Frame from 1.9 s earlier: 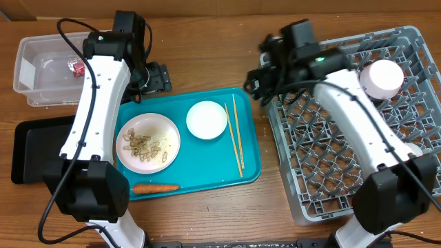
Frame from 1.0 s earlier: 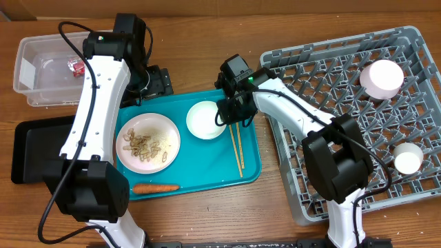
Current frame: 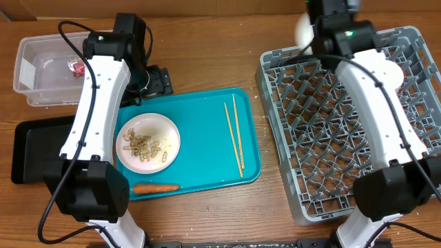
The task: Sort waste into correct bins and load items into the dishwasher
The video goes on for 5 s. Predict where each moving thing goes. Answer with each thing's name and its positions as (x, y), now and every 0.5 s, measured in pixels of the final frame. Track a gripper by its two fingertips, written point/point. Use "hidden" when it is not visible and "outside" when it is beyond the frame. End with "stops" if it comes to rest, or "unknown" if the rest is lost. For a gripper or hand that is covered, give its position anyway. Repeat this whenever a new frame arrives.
white bowl: (308, 32) (383, 63) (354, 73) (336, 80) (334, 82) stops
wooden chopstick: (238, 132) (238, 132) (238, 132) (238, 132) (238, 132) (238, 132) (238, 132) (242, 132) (244, 126) (252, 116) hidden
wooden chopstick: (234, 140) (234, 140) (234, 140) (234, 140) (234, 140) (234, 140) (234, 140) (233, 141) (234, 138) (240, 132) (240, 132)
robot's left gripper: (136, 103)/(167, 94) (136, 103)/(167, 93) (136, 102)/(167, 93) (136, 102)/(167, 93) (135, 102)/(168, 92) (135, 102)/(168, 92) (110, 113)/(141, 97) (102, 114)/(133, 97) stops
robot's right gripper: (353, 38)/(353, 38) (385, 74)/(386, 74) (359, 89)/(363, 90) (323, 101)/(353, 102) (262, 84)/(288, 81) (221, 124)/(240, 116) (217, 137)/(235, 129) (226, 140)/(235, 136) (232, 141)/(232, 141) (263, 105)/(263, 105) (288, 109)/(288, 109)

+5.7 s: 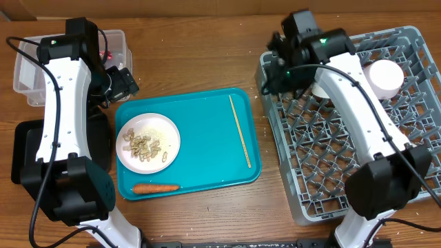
wooden chopstick: (240, 132) (239, 132) (238, 132) (239, 119) (250, 102) (269, 108) (280, 112) hidden hidden hidden hidden
robot's right gripper: (266, 91)/(279, 87) (234, 123)/(248, 118) (233, 140)/(243, 135) (239, 139)/(240, 139) (276, 86)/(276, 86) (286, 112)/(286, 112) (274, 112)/(287, 110) (268, 112)/(278, 110) (266, 118)/(276, 116) (263, 113)/(273, 112) (260, 108)/(270, 106)

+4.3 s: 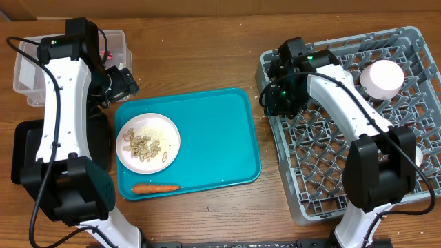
pink plate: (148, 143) (148, 143) (148, 143) (148, 143) (148, 143) (148, 143) (151, 141) (153, 137) (147, 137) (140, 135) (131, 121)
peanut shells and rice: (145, 145) (145, 145) (145, 145) (145, 145) (145, 145) (145, 145) (148, 144) (149, 141) (143, 141) (137, 138) (127, 126)
robot's left gripper: (103, 113)/(134, 95) (103, 113)/(134, 95) (103, 113)/(134, 95) (119, 107)/(150, 92) (164, 115)/(193, 102) (169, 125)/(195, 111) (176, 128)/(194, 118) (182, 126)/(183, 125) (175, 130)/(175, 130) (169, 133)/(169, 133) (165, 115)/(166, 115)
robot's right gripper: (265, 115)/(274, 113) (261, 110)/(271, 109) (259, 107)/(271, 106) (297, 76)/(313, 77) (333, 78)/(350, 82) stops

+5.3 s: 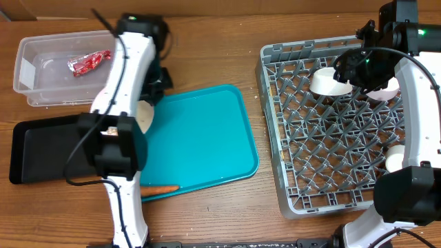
pink plate: (122, 112) (97, 119) (81, 126) (81, 126) (77, 132) (69, 140) (76, 127) (84, 114) (88, 105) (87, 110) (78, 121)
peanut shells and rice: (118, 118) (92, 126) (79, 133) (80, 135) (79, 139) (75, 145) (78, 144) (80, 144) stops
robot's left gripper: (152, 105)/(152, 105) (124, 106)/(124, 106) (112, 105)/(112, 105) (105, 100)/(105, 100) (102, 108)/(102, 108) (87, 119)/(87, 119) (92, 103)/(92, 103) (94, 97)/(94, 97) (93, 97)/(93, 97) (93, 96)/(93, 96) (85, 113)/(85, 113)

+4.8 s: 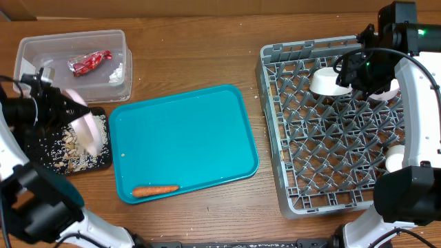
pink plate: (82, 123) (76, 118) (80, 110) (85, 108) (98, 109) (162, 106) (186, 116) (193, 127) stops
robot's left gripper: (89, 109)/(89, 109) (88, 109)/(88, 109) (86, 103)/(86, 103) (86, 104)/(86, 104) (98, 103)/(98, 103) (191, 103)/(191, 103) (224, 125)/(225, 125) (193, 115)/(210, 114) (109, 113)/(130, 101) (99, 118)/(124, 101) (98, 118)/(124, 101)
robot's right gripper: (335, 85)/(353, 88) (335, 85)/(353, 88) (335, 86)/(353, 89) (336, 85)/(353, 89) (336, 85)/(354, 88) (336, 85)/(354, 88) (335, 85)/(354, 88) (318, 73)/(341, 78) (246, 87)/(268, 82) (217, 119)/(235, 112) (216, 129)/(223, 126)

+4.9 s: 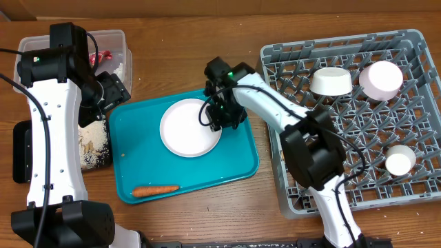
pink plate: (191, 127) (203, 126) (244, 107) (284, 88) (303, 78) (290, 79) (280, 79) hidden (279, 81) stops
teal tray: (184, 144) (184, 144) (184, 144) (184, 144) (184, 144) (184, 144) (184, 144) (184, 144) (184, 143) (184, 142) (187, 130)
carrot: (155, 190) (155, 190) (155, 190) (155, 190) (155, 190) (155, 190) (155, 190) (155, 190) (155, 189) (154, 186) (152, 173)
robot's left gripper: (98, 118)/(124, 101) (98, 118)/(124, 101) (97, 117)/(124, 99) (96, 116)/(124, 98) (96, 116)/(124, 97) (96, 115)/(124, 95) (95, 116)/(125, 95) (120, 148)/(152, 128) (146, 188)/(173, 164) (157, 197)/(178, 171) (158, 184)/(170, 169)
robot's right gripper: (214, 131)/(225, 126) (233, 114)/(233, 114) (323, 44)/(323, 44) (353, 70)/(353, 70) (325, 83)/(325, 83) (277, 95)/(294, 97) (227, 108)/(259, 99) (235, 101)/(267, 94) (314, 79)/(348, 87) (318, 79)/(352, 88) (318, 80)/(352, 89)

